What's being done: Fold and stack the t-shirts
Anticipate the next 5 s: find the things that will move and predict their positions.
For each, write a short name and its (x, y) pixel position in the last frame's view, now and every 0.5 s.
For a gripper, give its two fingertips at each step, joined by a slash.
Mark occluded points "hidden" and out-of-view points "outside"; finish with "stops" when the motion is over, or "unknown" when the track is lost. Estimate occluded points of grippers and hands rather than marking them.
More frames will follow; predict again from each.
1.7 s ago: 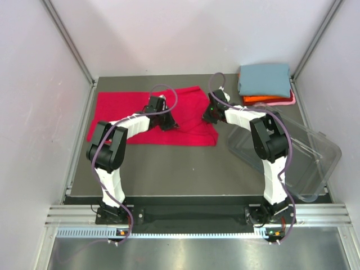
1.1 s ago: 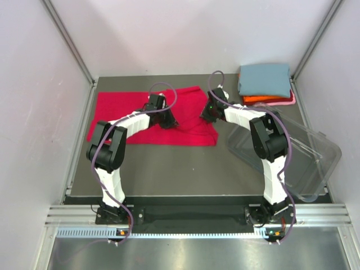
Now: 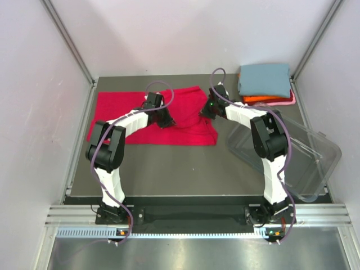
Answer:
robot's left gripper: (175, 124)/(175, 124) (169, 123)/(169, 123) (157, 124)/(160, 122) (115, 126)/(118, 121) (95, 143)/(98, 136) (96, 146)/(98, 140) (93, 143)/(93, 143) (86, 148)/(86, 148) (88, 150)/(91, 143) (92, 146)/(93, 141) (93, 142)/(93, 141)
robot's right gripper: (200, 114)/(200, 114) (192, 107)/(192, 107) (190, 106)/(193, 108) (203, 116)/(208, 117) (205, 140)/(211, 138) (208, 143)/(214, 140) (212, 142)/(212, 142) (214, 145)/(214, 145) stops

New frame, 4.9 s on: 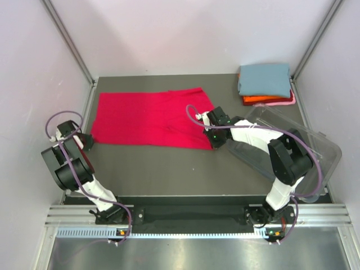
red t-shirt: (156, 119) (156, 119) (156, 119) (156, 119) (155, 127) (155, 132) stops
robot's left gripper: (93, 142)/(93, 142) (90, 146)/(92, 139) (92, 144)/(93, 138) (91, 143)/(91, 143) (86, 151)/(86, 151) (83, 160)/(85, 156) (87, 130)/(90, 124) (100, 122)/(103, 117) (94, 114)/(98, 109) (93, 111)/(99, 106) (97, 108)/(97, 108)
robot's right gripper: (213, 147)/(213, 147) (213, 145)/(213, 145) (213, 146)/(213, 146) (212, 147)/(212, 147) (216, 153)/(216, 153) (215, 161)/(219, 158) (203, 116)/(210, 113) (202, 104)/(208, 103) (193, 99)/(200, 99) (193, 97)/(199, 98) (193, 96)/(198, 97)

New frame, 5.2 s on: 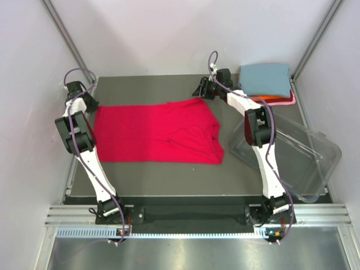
red t-shirt: (155, 133) (155, 133) (155, 133) (155, 133) (155, 134) (156, 136) (156, 139) stops
robot's left gripper: (98, 108)/(98, 108) (100, 107)/(100, 107) (101, 107)/(101, 107) (100, 108)/(100, 108) (98, 115)/(98, 115) (95, 117)/(95, 117) (92, 119)/(92, 119) (85, 122)/(85, 122) (94, 125)/(96, 122) (96, 133)/(98, 129) (96, 130)/(97, 127)
robot's right gripper: (193, 96)/(198, 97) (194, 96)/(200, 98) (196, 98)/(198, 98) (198, 95)/(198, 95) (202, 95)/(202, 95) (204, 105)/(204, 105) (205, 112)/(205, 112) (206, 121)/(206, 121) (204, 124)/(204, 124) stops

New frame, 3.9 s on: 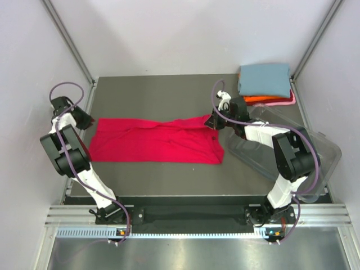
robot's left gripper: (92, 123)/(94, 120) (96, 133)/(99, 129) (95, 131)/(97, 127) (95, 126)/(95, 126) (92, 127)/(92, 127) (87, 129)/(87, 129) (88, 136)/(88, 136) (86, 130)/(88, 128) (126, 131)/(127, 129) (129, 128)/(131, 126) (130, 128)/(132, 127)
robot's right gripper: (204, 123)/(204, 123) (204, 124)/(204, 124) (204, 123)/(204, 123) (203, 124)/(203, 124) (205, 120)/(205, 120) (205, 131)/(205, 131) (205, 134)/(207, 134) (198, 126)/(203, 123) (199, 130)/(206, 127) (204, 133)/(207, 131) (203, 129)/(203, 129)

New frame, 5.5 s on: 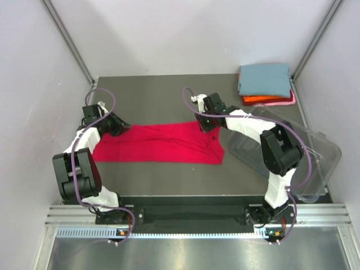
robot's left gripper: (130, 128)/(131, 126) (130, 128)/(131, 126) (130, 128)/(131, 126) (131, 128)/(133, 126) (135, 130)/(137, 128) (135, 129)/(137, 127) (136, 129)/(139, 127) (143, 134)/(146, 131) (157, 144)/(161, 141) (161, 144)/(164, 141) (166, 143)/(167, 142)
robot's right gripper: (201, 130)/(204, 128) (202, 132)/(207, 129) (205, 131)/(207, 130) (204, 129)/(205, 129) (195, 140)/(197, 139) (196, 140)/(199, 137) (195, 139)/(195, 139) (183, 149)/(183, 149) (183, 161)/(183, 161) stops

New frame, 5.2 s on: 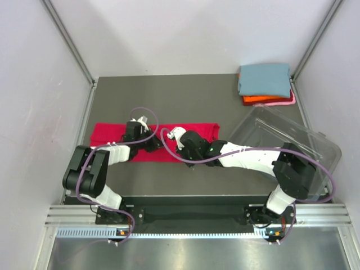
robot's left gripper: (166, 144)/(166, 144) (162, 143)/(162, 143) (161, 145)/(161, 145) (159, 146)/(159, 146) (158, 144)/(158, 144) (157, 146)/(157, 146) (150, 132)/(152, 130) (125, 133)/(127, 131) (121, 131)/(122, 129) (120, 123)/(122, 121) (117, 124)/(120, 122)
robot's right gripper: (183, 159)/(183, 159) (180, 160)/(180, 160) (181, 161)/(181, 161) (182, 162)/(182, 162) (183, 163)/(183, 163) (181, 167)/(184, 166) (199, 124)/(202, 124) (208, 126)/(210, 125) (214, 126)/(215, 126) (216, 123)/(217, 122) (215, 113)/(218, 112)

